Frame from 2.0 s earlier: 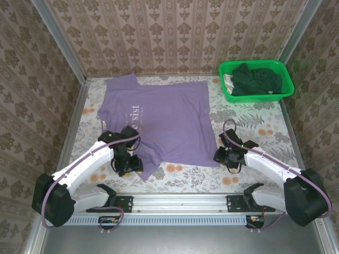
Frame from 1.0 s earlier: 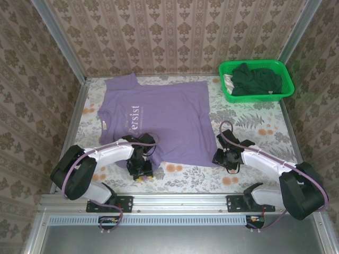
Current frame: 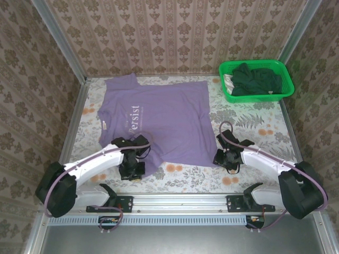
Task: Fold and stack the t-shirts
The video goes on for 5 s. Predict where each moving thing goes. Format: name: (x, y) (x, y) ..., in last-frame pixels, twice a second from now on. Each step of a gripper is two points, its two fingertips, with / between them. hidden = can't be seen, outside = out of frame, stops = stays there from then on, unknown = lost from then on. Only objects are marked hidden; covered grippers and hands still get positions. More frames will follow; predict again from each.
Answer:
purple t-shirt: (156, 125) (156, 126) (157, 129) (158, 126) (158, 117) (158, 114) stops
robot's left gripper: (137, 179)/(137, 179) (128, 188)/(128, 188) (124, 192)/(124, 192) (127, 172)/(127, 172) (123, 130)/(123, 130) (120, 111)/(120, 111) (113, 104)/(120, 100) (104, 134)/(114, 126) (108, 149)/(115, 139) (107, 148)/(111, 144) (102, 145)/(102, 145)
robot's right gripper: (216, 163)/(222, 165) (220, 164)/(220, 164) (227, 165)/(227, 165) (226, 157)/(226, 157) (221, 131)/(221, 131) (220, 120)/(220, 120) (219, 117)/(221, 118) (213, 125)/(220, 129) (208, 136)/(213, 139) (209, 139)/(213, 141) (210, 139)/(214, 141)

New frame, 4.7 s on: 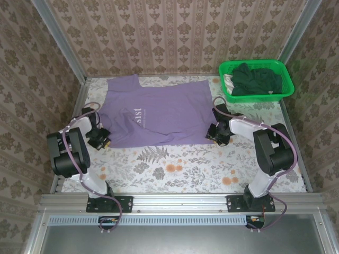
purple t-shirt: (158, 113) (159, 116) (160, 118) (161, 119) (161, 120) (162, 121) (161, 121) (160, 121) (159, 121) stops
robot's left gripper: (107, 145)/(107, 145) (99, 148)/(101, 146) (94, 150)/(99, 145) (118, 128)/(123, 125) (122, 136)/(126, 132) (121, 136)/(125, 132) (121, 136)/(125, 132) (118, 137)/(123, 133) (113, 137)/(122, 132) (117, 126)/(131, 120) (132, 119)/(142, 118)
robot's right gripper: (209, 139)/(214, 141) (210, 139)/(215, 142) (214, 148)/(221, 153) (185, 122)/(191, 125) (140, 122)/(145, 122) (138, 129)/(143, 129) (139, 130)/(139, 130) (143, 120)/(143, 120) (153, 125)/(160, 125) (184, 136)/(192, 137) (191, 144)/(198, 146)

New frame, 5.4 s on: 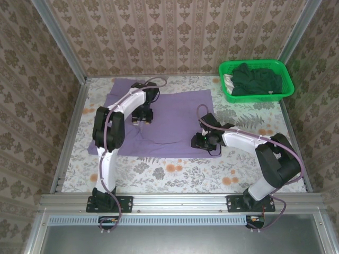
robot's left gripper: (137, 122)/(145, 123) (136, 129)/(144, 130) (136, 130)/(142, 130) (134, 128)/(140, 129) (134, 129)/(139, 130) (136, 130)/(137, 130) (138, 127)/(138, 127) (138, 122)/(146, 124) (97, 125)/(112, 119) (100, 164)/(110, 153) (100, 160)/(102, 158)
robot's right gripper: (193, 145)/(200, 147) (194, 145)/(200, 146) (194, 145)/(200, 146) (195, 146)/(201, 147) (195, 146)/(201, 148) (196, 146)/(201, 148) (197, 147)/(202, 148) (197, 147)/(202, 148) (201, 143)/(207, 145) (203, 150)/(208, 152) (205, 149)/(210, 152)

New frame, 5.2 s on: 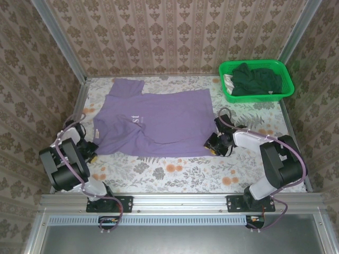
robot's left gripper: (93, 160)/(93, 160) (96, 153)/(103, 146) (103, 157)/(110, 148) (99, 155)/(99, 155) (88, 159)/(96, 150) (108, 131)/(120, 123) (115, 125)/(124, 119) (116, 127)/(124, 122) (107, 124)/(121, 115) (104, 96)/(117, 88) (109, 88)/(120, 82)
robot's right gripper: (207, 148)/(212, 152) (208, 148)/(213, 152) (208, 148)/(213, 152) (209, 148)/(213, 152) (209, 148)/(216, 153) (174, 130)/(181, 132) (140, 132)/(147, 133) (140, 133)/(147, 134) (155, 126)/(162, 127) (194, 97)/(203, 100) (200, 93)/(209, 95)

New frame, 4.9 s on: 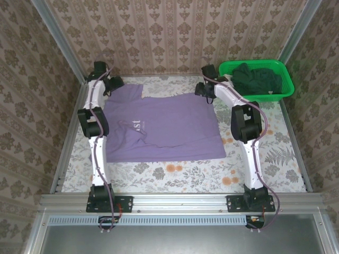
purple t-shirt: (157, 126) (157, 126) (157, 126) (157, 126) (157, 126) (157, 127) (157, 130) (156, 132) (157, 130) (157, 132) (158, 137)
robot's left gripper: (109, 91)/(120, 85) (111, 85)/(119, 81) (115, 85)/(118, 83) (117, 85)/(117, 85) (116, 82)/(116, 82) (114, 74)/(114, 74) (113, 90)/(113, 90) (106, 72)/(106, 72) (108, 79)/(108, 79) (106, 100)/(106, 100) (97, 120)/(97, 120)
robot's right gripper: (199, 92)/(208, 94) (203, 95)/(213, 96) (205, 92)/(214, 94) (206, 91)/(211, 93) (208, 92)/(208, 92) (208, 89)/(208, 89) (216, 109)/(216, 109) (209, 95)/(209, 95) (205, 93)/(205, 94) (211, 109)/(211, 109) (215, 116)/(216, 117)

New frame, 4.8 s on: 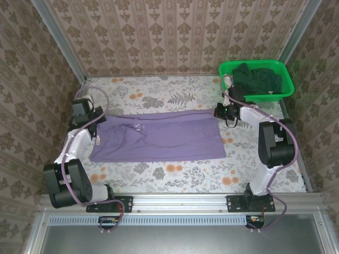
robot's left gripper: (98, 112)/(98, 112) (82, 136)/(91, 127) (94, 117)/(102, 112) (107, 126)/(114, 122) (98, 121)/(110, 115) (109, 119)/(115, 116) (108, 127)/(111, 124) stops
robot's right gripper: (215, 113)/(215, 114) (216, 123)/(220, 125) (208, 108)/(213, 111) (203, 116)/(207, 118) (204, 111)/(211, 115) (161, 110)/(169, 112) (121, 115)/(128, 115) (126, 119)/(132, 119) (126, 122)/(132, 122) (125, 124)/(128, 124) (127, 125)/(128, 125)

